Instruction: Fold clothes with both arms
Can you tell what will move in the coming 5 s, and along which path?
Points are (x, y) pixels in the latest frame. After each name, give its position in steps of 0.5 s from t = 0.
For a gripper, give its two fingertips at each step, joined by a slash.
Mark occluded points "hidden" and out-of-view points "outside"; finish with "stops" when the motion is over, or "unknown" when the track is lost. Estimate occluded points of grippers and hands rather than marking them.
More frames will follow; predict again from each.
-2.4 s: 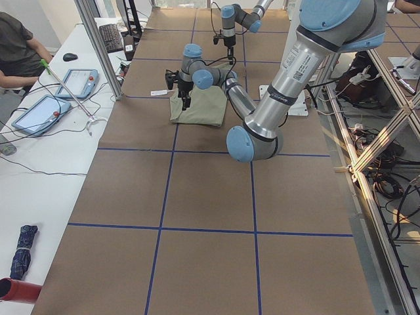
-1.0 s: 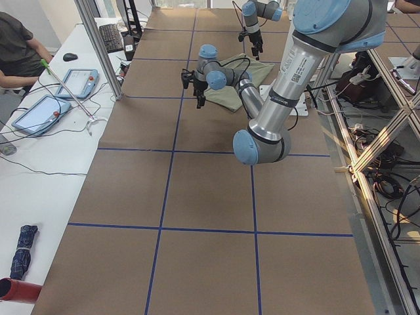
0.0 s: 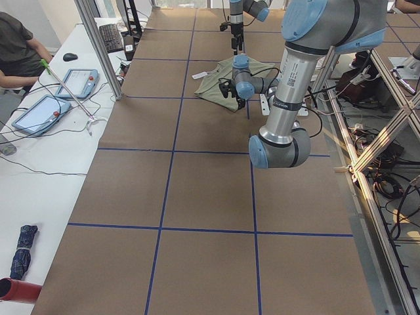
olive green shirt: (234, 82) (234, 82) (232, 83) (229, 85) (226, 86) (216, 92) (204, 97) (198, 98) (192, 99) (189, 100) (189, 100)
robot's left gripper: (239, 109)/(234, 98) (238, 112)/(233, 102) (236, 111)/(233, 105) (232, 107)/(232, 107) (215, 109)/(215, 108) (191, 112)/(190, 111) (163, 113)/(163, 113) (149, 105)/(149, 105) (145, 108)/(145, 100) (152, 114)/(153, 101) (166, 117)/(168, 103)
robot's right gripper: (236, 56)/(241, 52) (236, 56)/(240, 52) (236, 56)/(240, 52) (235, 56)/(240, 52) (234, 55)/(239, 51) (233, 54)/(237, 51) (232, 55)/(237, 51) (232, 56)/(236, 52) (228, 61)/(233, 57) (223, 68)/(226, 63) (221, 80)/(220, 72)

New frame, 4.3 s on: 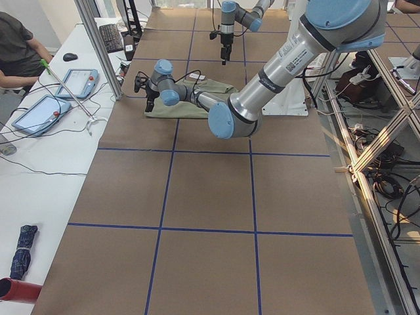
robot's left gripper: (147, 111)/(148, 98) (161, 116)/(163, 103) (169, 117)/(171, 103) (171, 118)/(172, 104) stops
robot's right gripper: (224, 66)/(228, 62) (221, 74)/(222, 67) (221, 88)/(219, 80) (225, 95)/(220, 86) (227, 97)/(221, 88) (227, 95)/(222, 86) (228, 93)/(223, 83) (228, 89)/(223, 79) (230, 79)/(225, 69) (224, 78)/(220, 69) (207, 86)/(204, 77)

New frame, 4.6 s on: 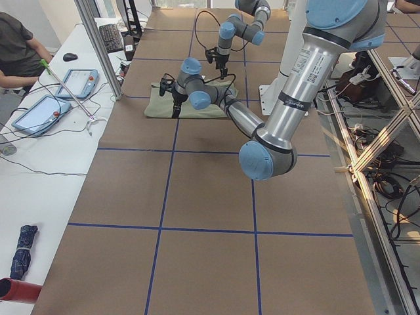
robot's right gripper: (222, 80)/(217, 70) (205, 87)/(202, 78) (197, 91)/(193, 83) (197, 92)/(194, 85) (199, 92)/(196, 87) (199, 92)/(197, 88) (198, 91)/(198, 90) (200, 87)/(199, 86) (202, 83)/(202, 83) stops

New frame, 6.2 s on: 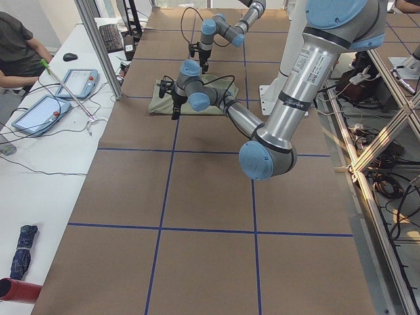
robot's left gripper: (173, 119)/(175, 106) (173, 119)/(175, 105) (173, 117)/(175, 103) (173, 116)/(175, 102) (173, 115)/(174, 101) (172, 114)/(174, 101) (172, 114)/(174, 100) (172, 112)/(174, 99) (182, 108)/(181, 93) (213, 105)/(208, 91) (227, 110)/(223, 97)
robot's right gripper: (203, 75)/(201, 68) (195, 78)/(192, 69) (181, 84)/(178, 74) (178, 84)/(175, 74) (179, 84)/(176, 74) (180, 84)/(176, 74) (178, 79)/(174, 70) (176, 73)/(172, 64) (177, 72)/(173, 64) (189, 68)/(187, 61) (193, 68)/(192, 62)

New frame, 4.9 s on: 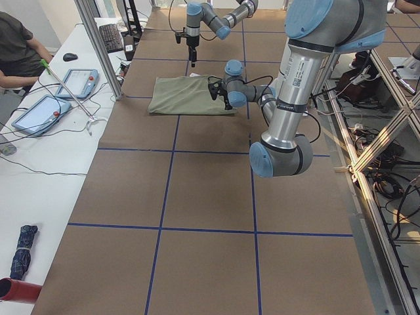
robot's left gripper: (225, 109)/(220, 96) (229, 113)/(225, 101) (230, 113)/(226, 104) (231, 114)/(228, 106) (233, 114)/(230, 106) (232, 110)/(231, 110) stops
robot's right gripper: (193, 68)/(191, 62) (194, 68)/(192, 62) (194, 68)/(192, 62) (194, 69)/(193, 62) (194, 69)/(193, 62) (195, 69)/(193, 63) (204, 74)/(204, 68) (226, 83)/(229, 76) (233, 85)/(238, 79) (235, 87)/(240, 80) (236, 88)/(240, 82)

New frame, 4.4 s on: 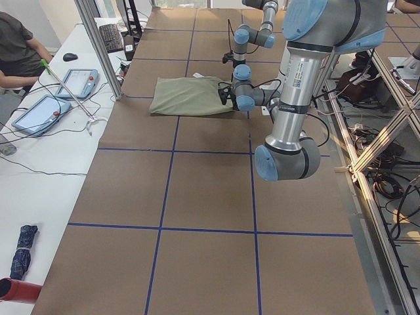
olive green shirt: (193, 96) (193, 96) (193, 96) (193, 96) (193, 96) (193, 96) (195, 96) (196, 96) (204, 97) (217, 99) (212, 101)
robot's left gripper: (234, 109)/(234, 109) (234, 109)/(234, 109) (234, 109)/(234, 109) (234, 109)/(234, 109) (234, 109)/(234, 109) (234, 110)/(234, 109) (234, 109)/(234, 109) (235, 106)/(235, 106) (250, 99)/(249, 98) (262, 90)/(262, 90) (238, 91)/(238, 91)
robot's right gripper: (235, 87)/(240, 80) (236, 88)/(241, 82) (233, 87)/(238, 81) (233, 88)/(238, 81) (233, 89)/(238, 82) (235, 89)/(238, 85) (235, 88)/(236, 87) (235, 85)/(236, 85) (245, 78)/(245, 78) (252, 73)/(252, 73) (231, 75)/(232, 75)

